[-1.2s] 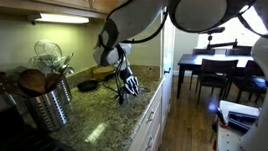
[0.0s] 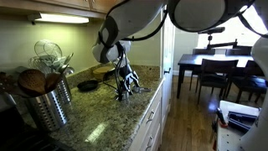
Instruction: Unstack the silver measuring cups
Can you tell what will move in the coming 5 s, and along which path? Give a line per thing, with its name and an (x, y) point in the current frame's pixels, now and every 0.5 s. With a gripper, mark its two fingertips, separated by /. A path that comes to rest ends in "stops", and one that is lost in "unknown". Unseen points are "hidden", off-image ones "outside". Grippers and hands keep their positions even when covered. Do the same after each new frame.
silver measuring cup: (126, 94) (126, 93) (126, 93) (126, 93) (126, 93) (126, 91) (126, 90) (126, 89) (125, 89) (124, 89) (122, 88)
gripper: (132, 94)/(138, 87) (133, 94)/(138, 88) (135, 93)/(137, 90) (135, 93)/(137, 91) (134, 91)/(136, 89) (134, 90)/(136, 88) (134, 88)/(136, 85) (135, 86)/(137, 84) (134, 87)/(136, 85) (134, 86)/(135, 83) (133, 85)/(134, 82)

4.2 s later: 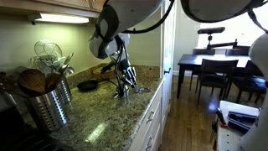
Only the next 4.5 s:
silver measuring cup: (125, 89) (123, 89) (122, 88) (120, 89) (118, 90) (116, 92) (114, 95) (114, 100) (115, 103) (119, 108)
gripper: (134, 87)/(136, 84) (133, 85)/(135, 83) (133, 85)/(134, 83) (134, 85)/(135, 83) (131, 87)/(132, 85) (131, 89)/(131, 88) (130, 92)/(130, 90) (130, 95)/(130, 93) (131, 98)/(130, 97) (132, 101)/(131, 99)

